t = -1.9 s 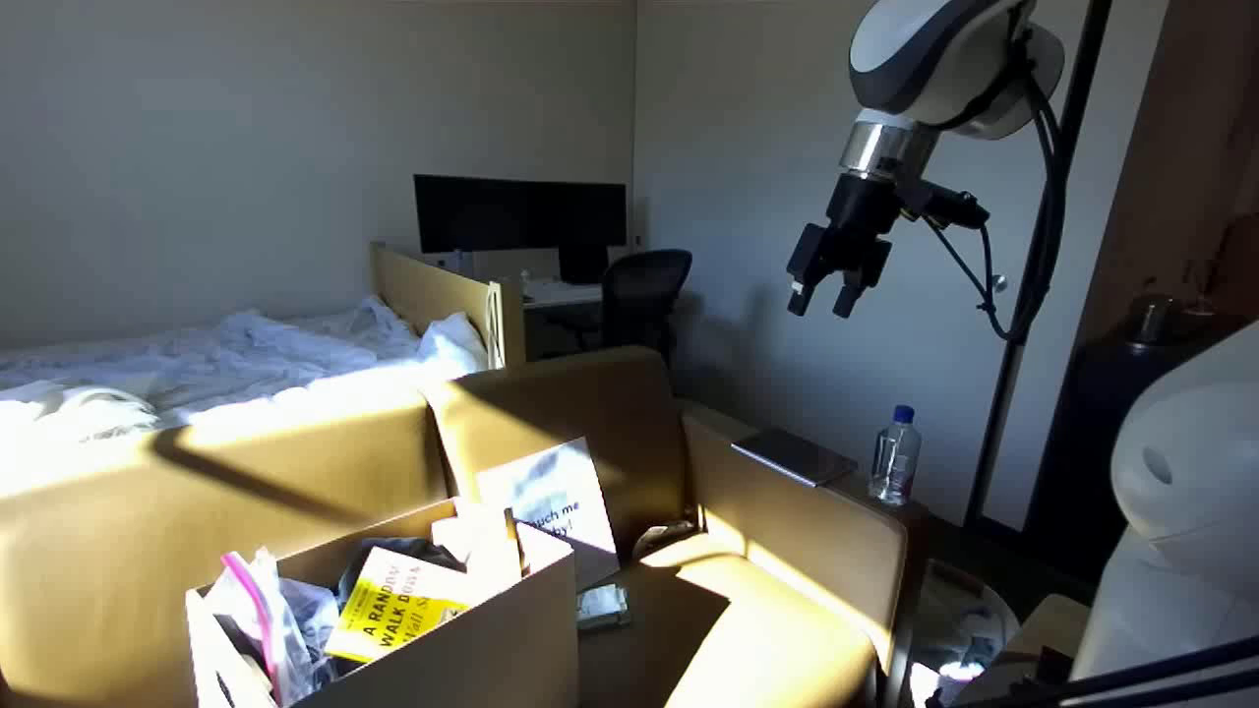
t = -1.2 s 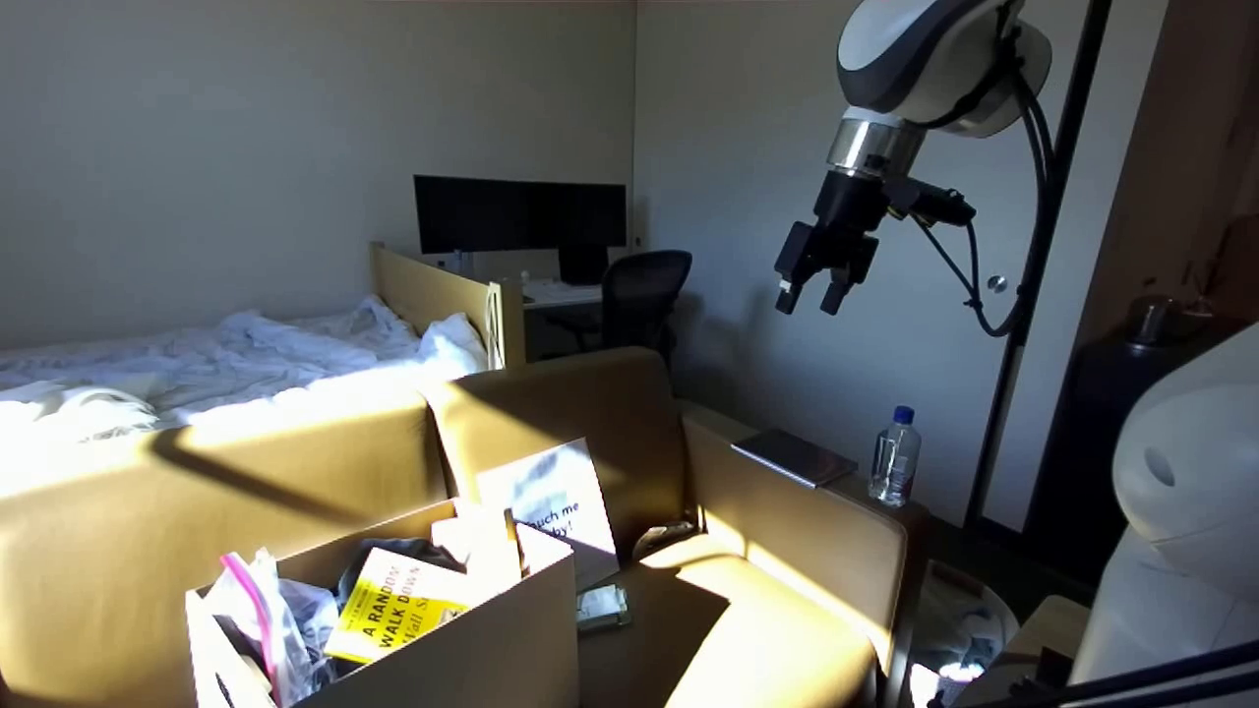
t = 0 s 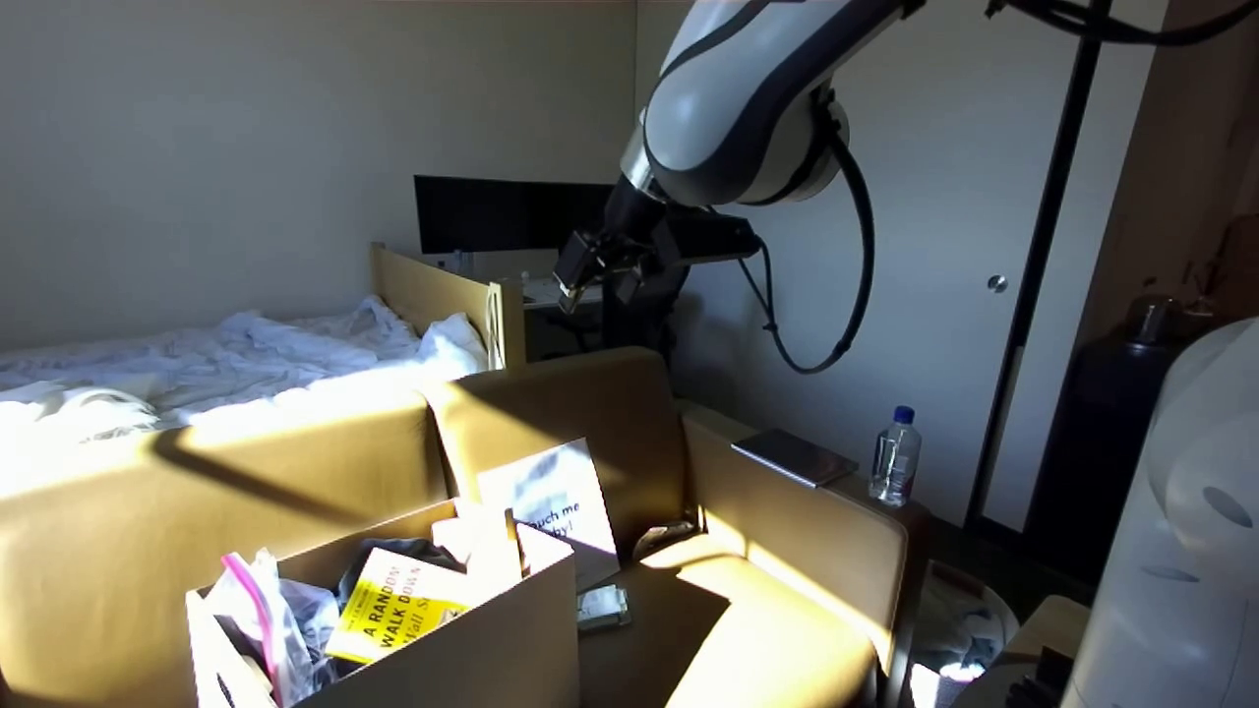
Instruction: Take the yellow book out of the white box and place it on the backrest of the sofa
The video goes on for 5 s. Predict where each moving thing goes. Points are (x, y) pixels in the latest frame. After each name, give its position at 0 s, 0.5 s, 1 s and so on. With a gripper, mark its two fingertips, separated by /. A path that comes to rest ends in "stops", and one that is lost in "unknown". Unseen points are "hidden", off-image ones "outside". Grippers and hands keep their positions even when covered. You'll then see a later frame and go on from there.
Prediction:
yellow book: (407, 616) (407, 616) (407, 616) (407, 616) (407, 616) (405, 619) (402, 622) (403, 623) (417, 626) (415, 637) (414, 640)
gripper: (619, 298)/(566, 308) (557, 323)/(506, 345) (466, 424)/(415, 456) (385, 506)/(322, 548) (381, 511)/(315, 552) (383, 537)/(315, 562) (375, 612)/(303, 646) (373, 605)/(304, 649) (416, 604)/(352, 654) (393, 586)/(332, 637) (379, 558)/(317, 595)

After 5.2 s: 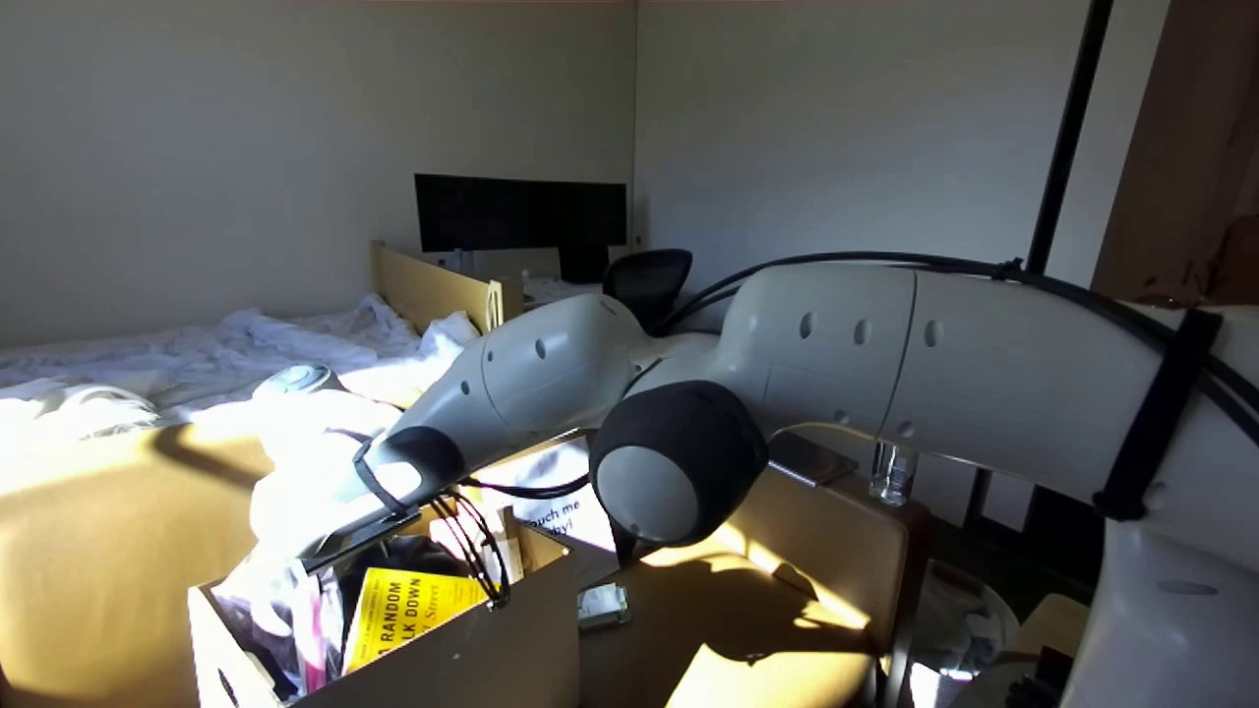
yellow book: (415, 639) (415, 639) (415, 639) (415, 639) (415, 639) (415, 639) (415, 640) (415, 640) (415, 641) (416, 653) (401, 668)
gripper: (385, 553)/(324, 585) (380, 528)/(323, 557) (442, 516)/(401, 542) (460, 560)/(434, 587) (458, 561)/(432, 588) (452, 551)/(434, 582) (443, 558)/(440, 583) (420, 568)/(414, 598) (427, 586)/(423, 614) (464, 612)/(476, 625) (480, 623)/(489, 628)

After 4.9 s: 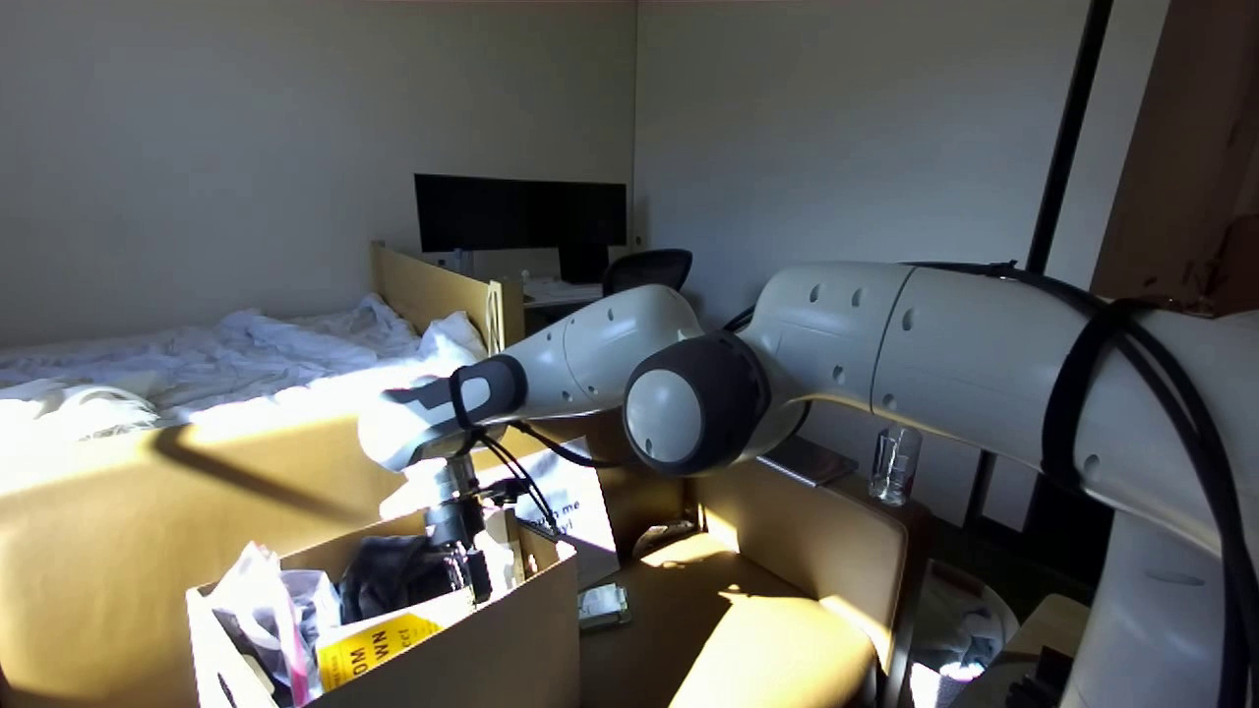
yellow book: (403, 667) (394, 670) (362, 623) (328, 573) (300, 523) (311, 474) (322, 425) (353, 379) (454, 348) (495, 314) (537, 280)
gripper: (478, 622)/(490, 628) (478, 623)/(484, 626) (473, 618)/(479, 621) (413, 567)/(413, 571) (370, 481)/(360, 485) (373, 422)/(360, 426) (383, 421)/(369, 425) (399, 361)/(384, 365) (499, 345)/(485, 345) (552, 305)/(540, 299) (580, 278)/(571, 268)

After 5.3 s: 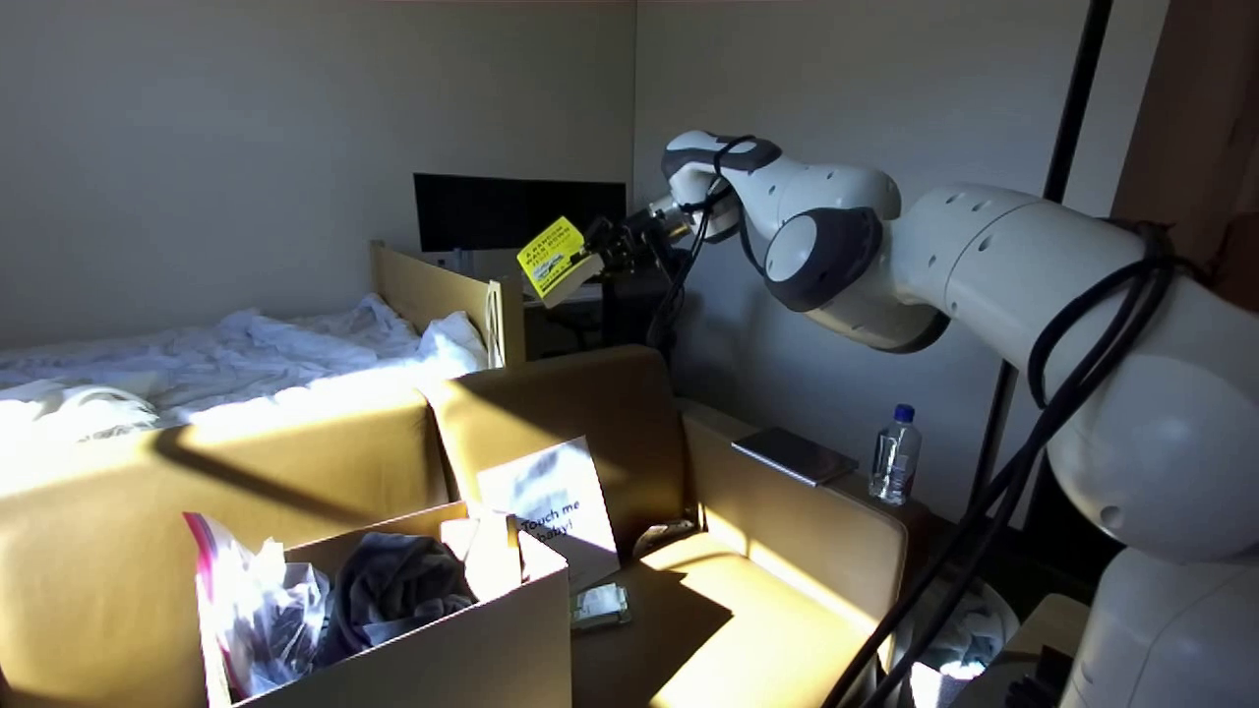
yellow book: (559, 262) (545, 288) (535, 315) (545, 340) (552, 352) (554, 354) stops
gripper: (580, 276)/(572, 264) (562, 298)/(557, 284) (536, 332)/(531, 318) (556, 345)/(552, 331) (559, 363)/(555, 349) (562, 363)/(558, 349) (565, 366)/(561, 351) (570, 372)/(562, 344) (576, 375)/(565, 337) (616, 367)/(605, 331) (633, 355)/(613, 322)

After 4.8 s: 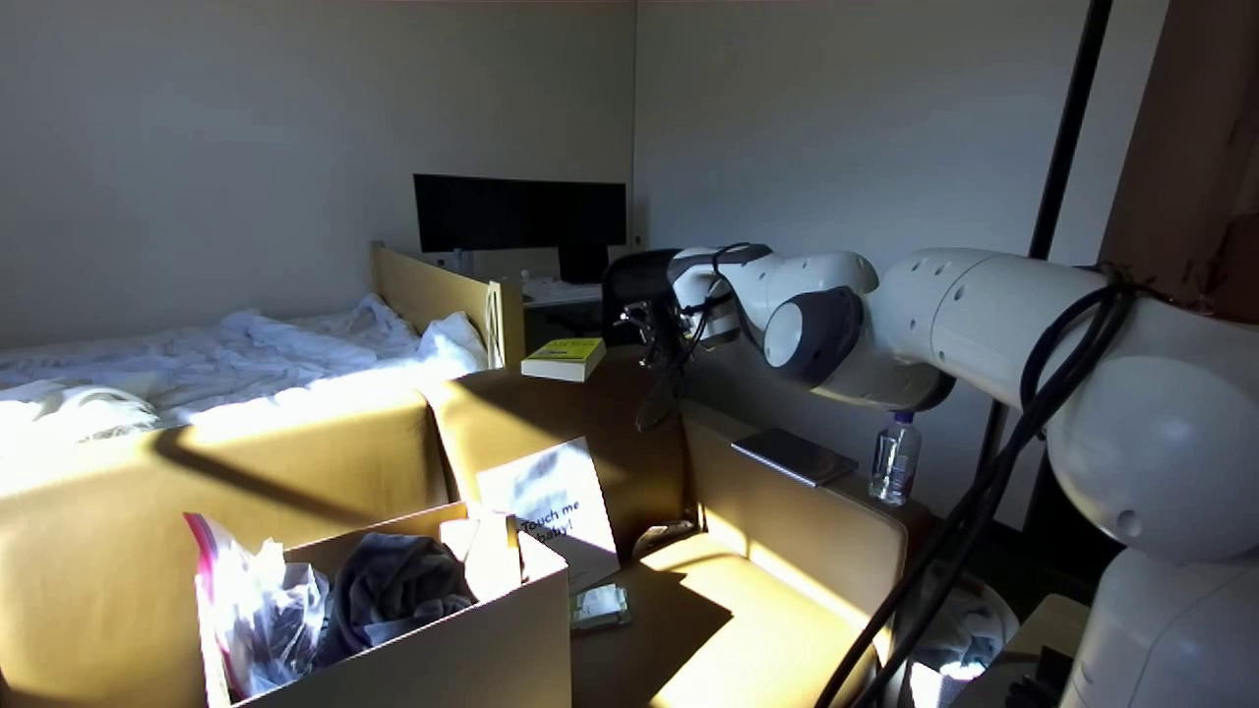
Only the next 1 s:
gripper: (630, 361)/(616, 326) (654, 343)/(627, 316) (689, 306)/(654, 291)

